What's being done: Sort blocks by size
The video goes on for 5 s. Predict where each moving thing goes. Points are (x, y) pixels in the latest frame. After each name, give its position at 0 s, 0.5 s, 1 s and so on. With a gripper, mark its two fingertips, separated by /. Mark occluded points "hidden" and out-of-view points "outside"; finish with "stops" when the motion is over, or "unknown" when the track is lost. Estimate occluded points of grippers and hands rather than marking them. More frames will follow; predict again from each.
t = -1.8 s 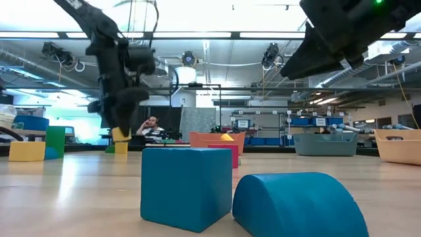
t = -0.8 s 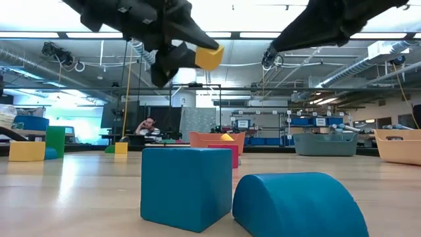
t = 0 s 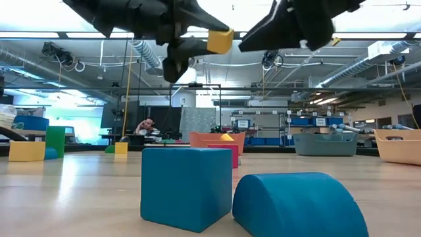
yellow cube: (220, 41) (226, 27) (229, 31) (232, 26) (232, 22) (240, 20) (267, 36) (341, 90) hidden hidden hidden
robot's left gripper: (225, 49)/(228, 32) (232, 31)/(233, 13) (233, 42)/(236, 25) (238, 29)/(239, 11) (237, 33)/(239, 14) (235, 45)/(238, 23) (216, 86)/(222, 77) (206, 100)/(211, 91) (205, 97)/(210, 88) (205, 97)/(210, 88) (192, 82)/(197, 76)
robot's right gripper: (239, 49)/(242, 42) (226, 40)/(234, 35) (223, 31)/(228, 28) (222, 37)/(227, 33) (223, 35)/(226, 33) (229, 37)/(234, 34) (260, 41)/(268, 40) (334, 108)/(345, 109) (420, 146)/outside (414, 143)/outside (331, 68)/(340, 76)

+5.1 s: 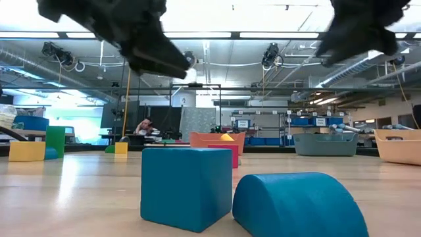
red cube: (224, 157) (224, 157) (224, 157) (223, 157) (220, 157) (218, 157) (215, 157) (212, 157) (211, 156) (219, 140) (269, 99)
robot's left gripper: (186, 77)/(190, 69) (152, 63)/(151, 50) (143, 79)/(141, 67) stops
robot's right gripper: (315, 57)/(322, 66) (231, 51)/(237, 58) (204, 75)/(208, 78) (214, 109)/(210, 108) (228, 149)/(207, 137) (228, 170)/(207, 157) (223, 171)/(210, 162) (216, 170)/(203, 159) (205, 166)/(196, 159) (207, 163)/(201, 159) (249, 89)/(250, 92)

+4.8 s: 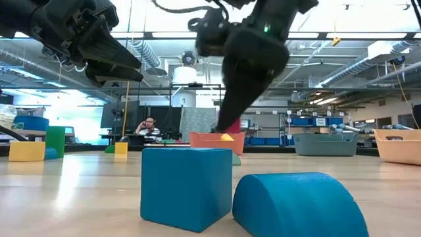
red cube: (228, 124) (315, 71) hidden hidden hidden hidden hidden hidden hidden hidden hidden
robot's left gripper: (142, 78)/(141, 66) (141, 78)/(138, 64) (141, 78)/(138, 64) (141, 78)/(138, 64) (141, 77)/(138, 63) (142, 75)/(139, 60) (142, 75)/(139, 61) (146, 69)/(143, 52) stops
robot's right gripper: (223, 127)/(223, 127) (305, 73)/(307, 76) (397, 127)/(408, 126) (411, 132)/outside (401, 118)/(412, 119) (383, 70)/(387, 74) outside outside outside outside outside

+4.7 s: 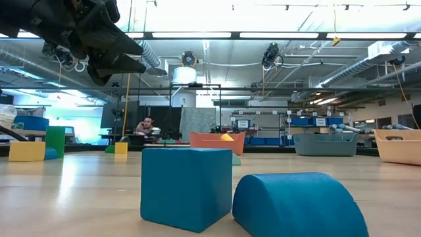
robot's left gripper: (145, 69)/(142, 53) (146, 69)/(143, 53) (145, 69)/(143, 54) (146, 69)/(143, 53) (145, 70)/(143, 54) (145, 70)/(143, 55) (145, 70)/(143, 54) (149, 65)/(148, 48) (149, 67)/(148, 47) (147, 73)/(145, 52) (125, 74)/(122, 56)
robot's right gripper: outside outside (301, 71)/(303, 72) (308, 103)/(314, 102) (315, 131)/(326, 130) (314, 129)/(325, 128) (298, 95)/(308, 98) (292, 80)/(301, 86) (291, 98)/(300, 102) (291, 91)/(299, 95) (291, 91)/(299, 96)

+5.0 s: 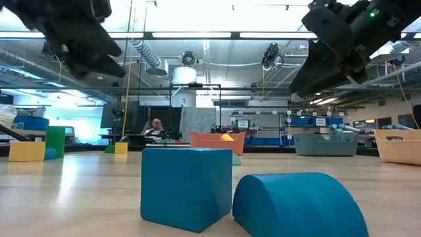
robot's left gripper: (125, 74)/(122, 56) (77, 63)/(80, 42) outside outside outside outside outside outside outside outside (81, 127)/(101, 109)
robot's right gripper: (291, 91)/(299, 96) (293, 94)/(300, 97) (296, 97)/(302, 100) (314, 88)/(316, 94) (333, 80)/(332, 88) (339, 78)/(336, 87) (339, 78)/(336, 87) (339, 78)/(336, 87) (338, 76)/(335, 85) (334, 69)/(331, 80) (327, 54)/(320, 71)

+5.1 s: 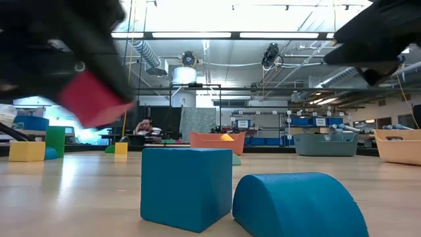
red cube: (94, 98) (184, 92) (222, 108) (275, 103) (299, 103) (293, 103) (299, 87) (294, 92) (292, 94) (296, 95) (324, 86)
robot's left gripper: (111, 121)/(131, 102) (192, 106)/(210, 89) (226, 115)/(240, 105) (284, 115)/(299, 99) (305, 112)/(318, 92) (302, 109)/(310, 92) (308, 93)/(316, 74) (302, 97)/(310, 79) (296, 103)/(308, 82) (292, 104)/(304, 83) (276, 109)/(289, 94)
robot's right gripper: (333, 43)/(324, 62) (338, 63)/(329, 77) (326, 122)/(320, 125) (376, 134)/(371, 139) (366, 81)/(360, 85) (321, 100)/(319, 94) (293, 88)/(294, 83) (285, 92)/(287, 88) (282, 95)/(283, 90) (289, 96)/(291, 90) (315, 88)/(318, 85)

